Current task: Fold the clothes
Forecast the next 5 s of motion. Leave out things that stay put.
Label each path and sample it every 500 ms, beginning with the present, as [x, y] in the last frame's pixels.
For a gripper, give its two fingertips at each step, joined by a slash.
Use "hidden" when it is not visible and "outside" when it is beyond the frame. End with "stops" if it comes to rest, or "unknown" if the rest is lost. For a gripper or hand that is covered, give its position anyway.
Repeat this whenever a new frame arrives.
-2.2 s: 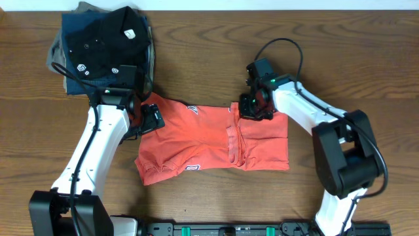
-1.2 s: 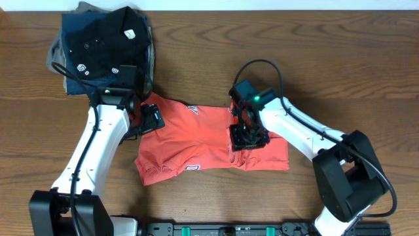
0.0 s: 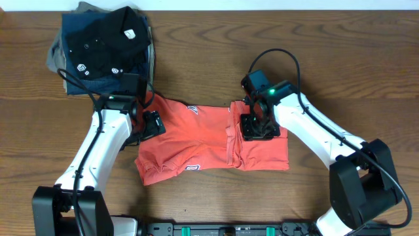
red printed T-shirt: [209, 138] [209, 138] [209, 138] [209, 138] [209, 138] [209, 138] [209, 138] [212, 138] [211, 139] [198, 142] [209, 140]
robot's left gripper: [125, 142]/[155, 130] [125, 141]/[155, 130] [125, 141]/[155, 129] [120, 140]/[149, 128] [113, 129]/[138, 113] [125, 128]/[148, 114] [136, 134]/[156, 119] [159, 135]/[181, 126] [170, 135]/[172, 134] [144, 141]/[146, 141] [166, 125]/[167, 125]
robot's right gripper: [245, 139]/[254, 138] [231, 157]/[237, 157] [220, 145]/[226, 144] [245, 127]/[271, 132] [308, 109]/[334, 127] [326, 111]/[350, 132] stops

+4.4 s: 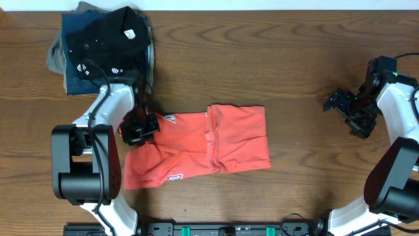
red printed T-shirt: [196, 143] [206, 141] [217, 138] [221, 138] stops
robot's left gripper: [149, 145]/[150, 144] [155, 128]/[157, 127] [201, 123]/[203, 122] [224, 128]/[226, 128] [221, 129]/[235, 128] [233, 134]/[247, 133] [245, 138]/[259, 140] [248, 146]/[262, 149] [202, 129]/[234, 133] [182, 131]/[214, 130] [194, 142]/[223, 141]

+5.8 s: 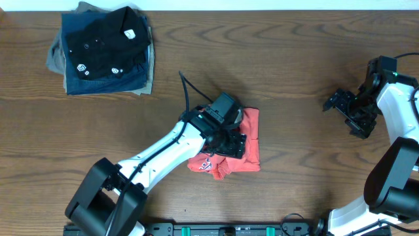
red printed T-shirt: [224, 140] [226, 142] [228, 144] stops
robot's left gripper: [223, 147]/[245, 152] [241, 159]/[265, 166] [253, 157]/[282, 170] [214, 125]/[246, 128] [205, 115]/[234, 113] [220, 120]/[235, 119] [234, 109]/[238, 108] [257, 112]/[257, 112] [230, 114]/[253, 113] [209, 122]/[233, 118] [221, 120]/[243, 117]

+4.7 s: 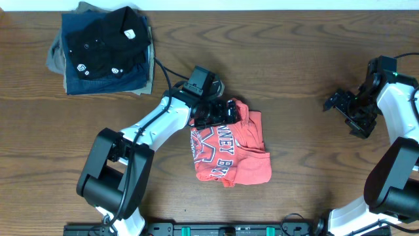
red printed T-shirt: [230, 145] [230, 145] [230, 144] [231, 145] [232, 147] [232, 147] [232, 147] [232, 147] [234, 148] stops
robot's left gripper: [217, 122]/[240, 118] [224, 118]/[245, 116] [247, 118]/[258, 118] [253, 119]/[258, 119] [269, 119]/[276, 119] [283, 131]/[293, 133] [231, 123]/[244, 121] [243, 134]/[256, 133] [257, 140]/[269, 141] [257, 141]/[269, 142] [263, 129]/[276, 130]

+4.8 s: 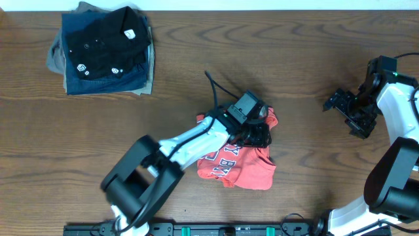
red printed T-shirt: [237, 149] [237, 149] [237, 150] [236, 150] [238, 151] [245, 156] [252, 161] [251, 161] [251, 160] [252, 162] [254, 164]
robot's left gripper: [259, 140]/[271, 141] [257, 118]/[271, 120] [262, 125]/[275, 127] [263, 127]/[276, 130] [243, 147]/[257, 149] [260, 164]/[272, 167] [257, 169]/[268, 172] [246, 158]/[251, 159] [258, 176]/[263, 177] [269, 180]/[270, 180] [276, 179]/[279, 180]

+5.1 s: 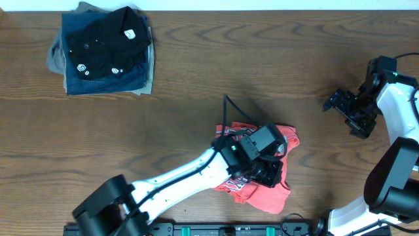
robot's left gripper: [275, 178]/[280, 180] [264, 185]/[273, 188] [271, 195]/[279, 198] [270, 193]/[278, 196] [268, 198]/[274, 200] [270, 181]/[282, 186] [196, 144]/[225, 140] [179, 146]/[207, 139] [191, 147]/[217, 141] [198, 145]/[224, 141] [216, 145]/[238, 141]

